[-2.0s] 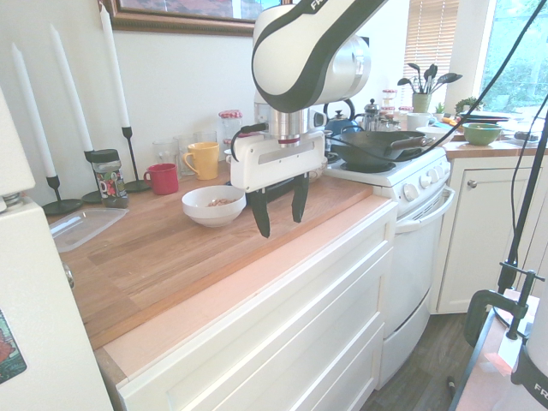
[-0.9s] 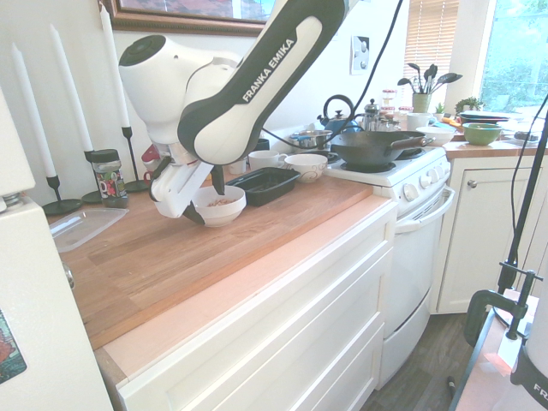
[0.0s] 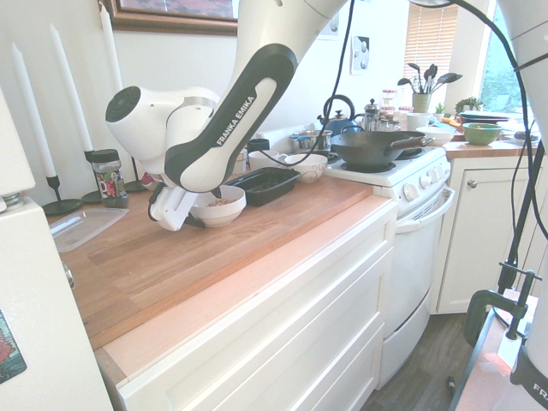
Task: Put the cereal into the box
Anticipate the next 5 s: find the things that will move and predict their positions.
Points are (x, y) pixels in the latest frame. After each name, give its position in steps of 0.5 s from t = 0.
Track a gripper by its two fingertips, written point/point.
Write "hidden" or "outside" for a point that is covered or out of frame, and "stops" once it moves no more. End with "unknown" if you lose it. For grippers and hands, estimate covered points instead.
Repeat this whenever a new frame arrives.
white bowl: (214, 205) (218, 204) (222, 203) (226, 202) (225, 193) (222, 168) (227, 154) (237, 149) (247, 148) (250, 157) (246, 162)
brown cereal: (219, 205) (222, 203) (226, 203) (230, 203) (229, 194) (226, 169) hidden hidden hidden hidden hidden
robot gripper: (204, 227)/(220, 198) (209, 227)/(223, 203) (211, 227)/(219, 205) (213, 226)/(215, 207) (209, 217)/(211, 198) (201, 185)/(206, 166) (202, 163)/(211, 144) (212, 152)/(224, 134) (223, 145)/(238, 130) (227, 150)/(245, 138) (226, 152)/(245, 141)

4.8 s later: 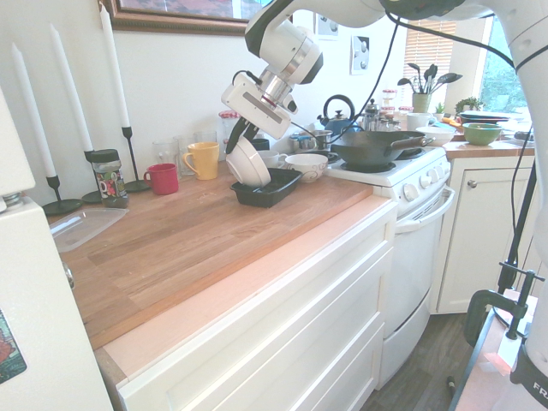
white bowl: (247, 162) (244, 162) (244, 160) (243, 158) (241, 154) (241, 154) (244, 156) (242, 152) (218, 137) (188, 167) (193, 179)
robot gripper: (227, 153)/(246, 142) (225, 149)/(245, 140) (227, 145)/(248, 138) (229, 140)/(251, 136) (229, 134)/(250, 132) (231, 131)/(251, 132) (235, 133)/(256, 135) (232, 132)/(252, 131) (197, 129)/(215, 118) (163, 175)/(173, 157) (175, 202)/(177, 182)

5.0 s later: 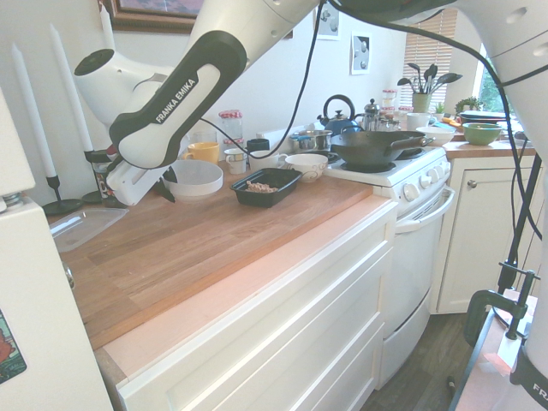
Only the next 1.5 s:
white bowl: (193, 179) (189, 205) (188, 206) (183, 208)
robot gripper: (175, 202)/(177, 182) (170, 227)/(173, 208) (170, 228)/(172, 209) (161, 229)/(169, 210)

